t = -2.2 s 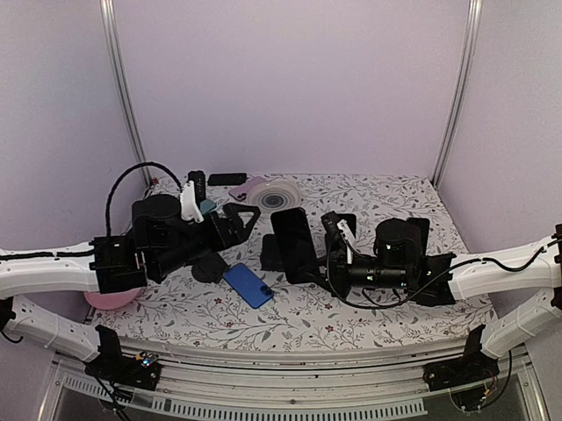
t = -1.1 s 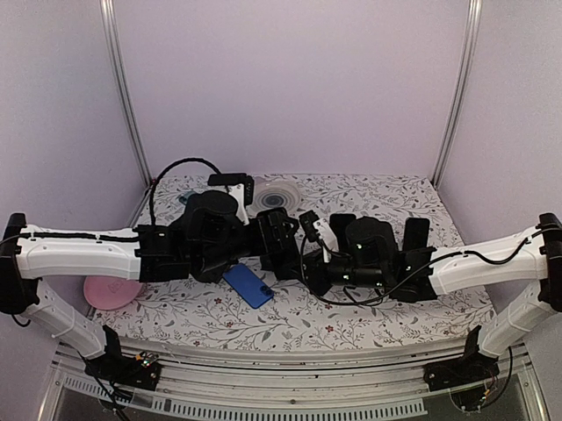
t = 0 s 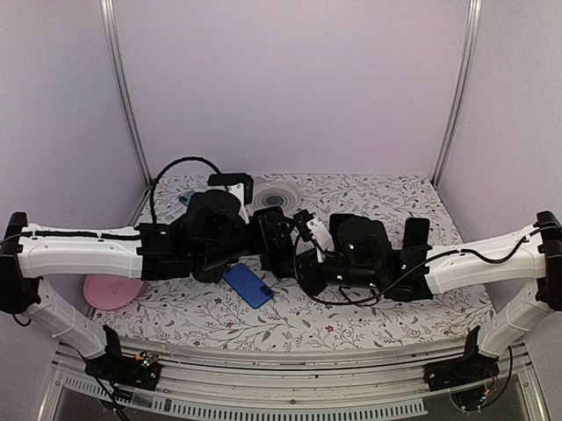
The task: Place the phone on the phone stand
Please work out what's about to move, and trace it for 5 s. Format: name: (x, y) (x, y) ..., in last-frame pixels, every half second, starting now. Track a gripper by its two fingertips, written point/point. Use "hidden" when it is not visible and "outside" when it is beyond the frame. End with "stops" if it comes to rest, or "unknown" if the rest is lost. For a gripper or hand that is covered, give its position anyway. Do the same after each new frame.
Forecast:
robot's left gripper: (267, 229)/(293, 225) (267, 231)/(293, 227) (261, 228)/(286, 225) (256, 228)/(282, 229) (267, 233)/(292, 237) (268, 228)/(293, 232) (267, 236)/(291, 241) (265, 227)/(289, 231) (266, 221)/(290, 227) (268, 223)/(292, 229) (264, 223)/(295, 231)
robot's right gripper: (282, 266)/(284, 264) (275, 270)/(291, 260) (278, 272)/(306, 255) (305, 250)/(332, 237) (333, 227)/(358, 217) (332, 234)/(358, 224) (331, 235)/(358, 224) (327, 238)/(355, 227) stops

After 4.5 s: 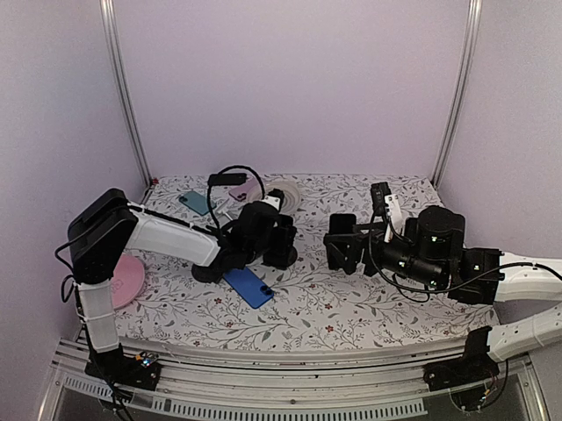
black phone: (278, 242) (279, 240) (279, 239) (279, 239) (279, 239) (279, 239) (281, 239) (287, 239) (290, 239) stops
black phone stand: (281, 251) (281, 251) (281, 251) (281, 251) (281, 251) (281, 251) (283, 251) (288, 251) stops
robot's left gripper: (268, 223)/(292, 229) (264, 223)/(295, 231) (248, 211)/(277, 215) (239, 233)/(241, 233) (247, 252)/(247, 252) (257, 259)/(257, 259) (263, 261)/(263, 261) (272, 260)/(272, 260) (274, 260)/(274, 260) (278, 263)/(278, 263) (276, 253)/(277, 254)

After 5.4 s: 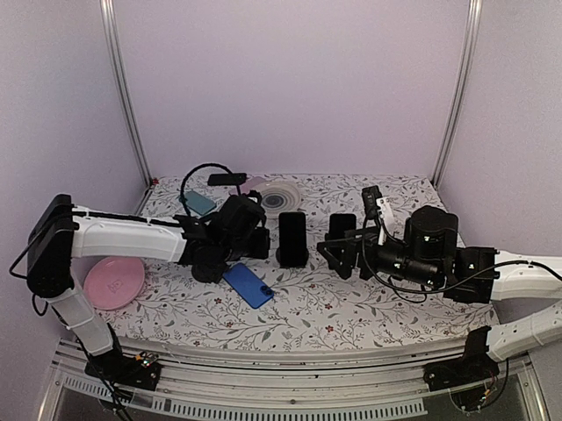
black phone stand: (209, 267) (209, 267) (209, 267) (209, 267) (209, 267) (208, 262) (221, 250) (243, 241) (250, 239) (240, 233) (241, 239)
robot's left gripper: (258, 238)/(266, 238) (198, 236)/(221, 231) (180, 258)/(207, 243) (187, 262)/(214, 241) (190, 263)/(212, 246) (192, 256)/(211, 246) (207, 235)/(228, 231) (246, 228)/(265, 231) (247, 227)/(265, 229) (228, 217)/(245, 218) (244, 230)/(261, 234)
robot's right gripper: (318, 245)/(346, 235) (300, 257)/(327, 244) (296, 263)/(323, 248) (296, 262)/(323, 248) (297, 261)/(323, 247) (297, 261)/(323, 247) (298, 262)/(324, 247) (300, 264)/(326, 250) stops

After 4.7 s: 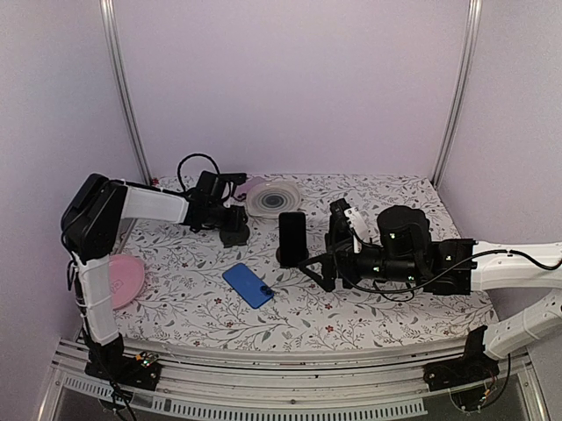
blue phone: (249, 285) (249, 285) (249, 285) (249, 285) (249, 285) (249, 285) (249, 285) (249, 285) (248, 285) (245, 285) (229, 291)
black phone stand: (234, 231) (247, 244) (249, 247) (244, 244) stops
robot's left gripper: (229, 219)/(246, 221) (247, 234)/(265, 238) (243, 232)/(261, 236) (239, 229)/(256, 233) (231, 222)/(259, 229) (219, 205)/(248, 206) (202, 229)/(230, 223) (194, 242)/(220, 231) (195, 247)/(220, 234) (196, 279)/(216, 264) (200, 290)/(215, 273)
robot's right gripper: (300, 265)/(328, 250) (300, 264)/(328, 251) (299, 267)/(327, 253) (296, 267)/(324, 253) (292, 272)/(321, 257) (263, 283)/(292, 266) (252, 306)/(280, 287) (242, 306)/(270, 288) (246, 304)/(274, 284) (244, 301)/(266, 284) (245, 303)/(262, 291)

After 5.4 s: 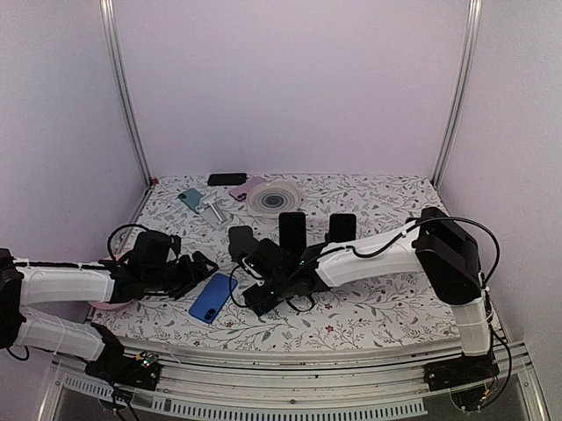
blue phone: (213, 297) (214, 297) (215, 298) (219, 298) (230, 299) (237, 299) (241, 300) (244, 302) (247, 305) (249, 305) (252, 303)
robot's left gripper: (197, 283)/(218, 268) (194, 290)/(225, 288) (203, 290)/(232, 297) (212, 288)/(234, 294) (221, 290)/(242, 296) (223, 295)/(250, 308) (232, 294)/(253, 306) (236, 297)/(257, 308) (238, 300)/(259, 310) (240, 300)/(261, 309) (245, 298)/(265, 308)
robot's right gripper: (248, 303)/(267, 290) (255, 253)/(286, 239) (261, 261)/(291, 248) (258, 267)/(285, 257) (261, 275)/(286, 273) (270, 276)/(295, 274) (269, 278)/(292, 277) (270, 279)/(292, 282) (269, 287)/(290, 291) (268, 289)/(282, 294) (269, 288)/(277, 293)

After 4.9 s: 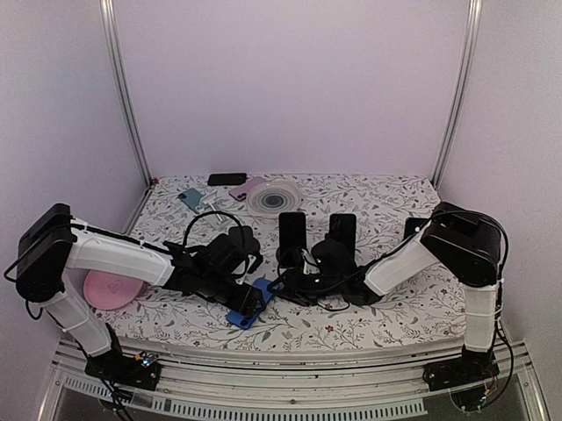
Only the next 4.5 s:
blue phone: (251, 303) (253, 303) (254, 303) (261, 285) (271, 249) (270, 227) (260, 215) (257, 215) (254, 214) (247, 193)
robot's left gripper: (244, 299)/(264, 308) (245, 299)/(265, 308) (243, 297)/(266, 308) (237, 271)/(261, 279) (224, 223)/(232, 208) (233, 221)/(230, 193) (237, 220)/(235, 203) (247, 223)/(247, 216) (246, 224)/(246, 223) (236, 201)/(236, 200)
robot's right gripper: (269, 288)/(279, 293) (267, 285)/(272, 290) (267, 285)/(268, 286) (270, 267)/(272, 267) (278, 238)/(280, 236) (265, 215)/(268, 212) (248, 234)/(248, 231) (248, 233)/(249, 231) (247, 243)/(256, 220) (263, 235)/(292, 191)

